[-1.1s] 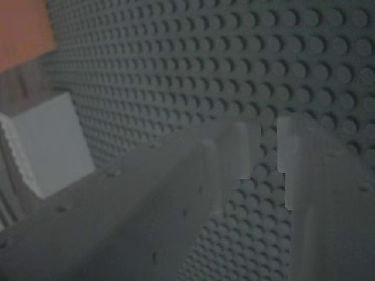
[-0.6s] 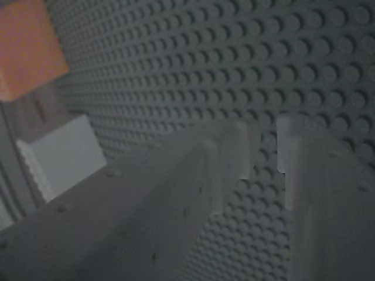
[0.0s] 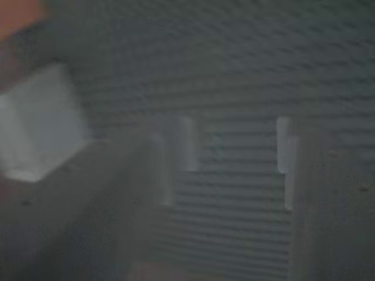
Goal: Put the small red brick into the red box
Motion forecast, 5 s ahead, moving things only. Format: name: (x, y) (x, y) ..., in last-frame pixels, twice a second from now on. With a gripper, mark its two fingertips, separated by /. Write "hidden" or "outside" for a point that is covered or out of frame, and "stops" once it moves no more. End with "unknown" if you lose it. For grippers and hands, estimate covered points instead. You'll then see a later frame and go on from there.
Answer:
small red brick: hidden (131, 143) (170, 130) (235, 109) (242, 105) (210, 113) (251, 128) (219, 149) (222, 151) (235, 150) (242, 149)
white robot gripper: (202, 130)/(279, 132) (133, 131)/(279, 132) (119, 130)/(279, 132) (142, 129)/(279, 132) (160, 129)/(279, 132) (174, 129)/(279, 132) (185, 129)/(279, 132) (171, 129)/(279, 132) (180, 129)/(279, 132) (195, 130)/(279, 132) (203, 130)/(279, 132)

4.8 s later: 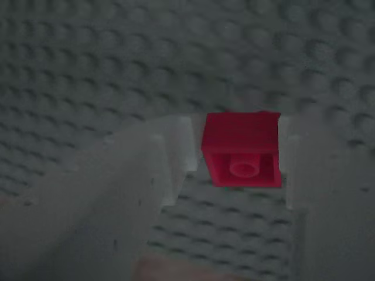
small red brick: (242, 149) (242, 149) (242, 149) (242, 145) (240, 136) (240, 130) hidden hidden hidden hidden hidden
white robot gripper: (203, 130)/(279, 132) (203, 130)/(279, 132) (203, 130)/(279, 132) (203, 130)/(279, 132) (203, 130)/(279, 132) (212, 131)/(279, 132) (238, 132)/(279, 132) (259, 133)/(279, 132) stops

